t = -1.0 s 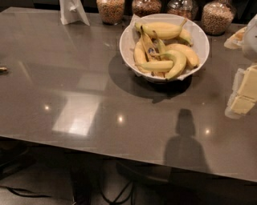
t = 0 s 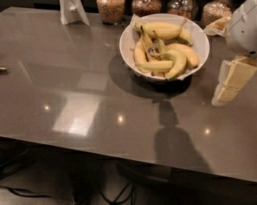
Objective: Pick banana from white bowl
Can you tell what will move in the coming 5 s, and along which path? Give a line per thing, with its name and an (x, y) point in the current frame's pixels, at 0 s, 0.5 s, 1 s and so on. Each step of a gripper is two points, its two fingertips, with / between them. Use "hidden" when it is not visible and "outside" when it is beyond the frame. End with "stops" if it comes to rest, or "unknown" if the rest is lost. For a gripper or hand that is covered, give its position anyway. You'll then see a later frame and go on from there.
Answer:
robot gripper: (204, 32)/(215, 104) (196, 29)/(212, 100) (188, 25)/(210, 96) (178, 19)/(207, 89) (164, 8)/(202, 76) (161, 7)/(203, 75) (161, 11)/(207, 75) (160, 22)/(205, 73) (158, 34)/(196, 70) (160, 38)/(192, 71) (163, 42)/(188, 72)

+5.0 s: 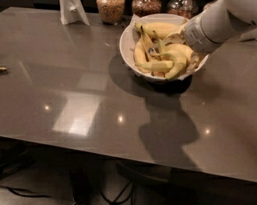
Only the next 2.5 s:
curved yellow-green banana: (177, 62) (177, 62) (176, 62) (177, 61) (182, 55) (184, 51)
robot gripper: (163, 42)/(188, 72) (167, 51)/(186, 72) (168, 61)/(183, 73) (169, 64)/(181, 73) (174, 57)/(185, 69) (177, 52)/(187, 66)

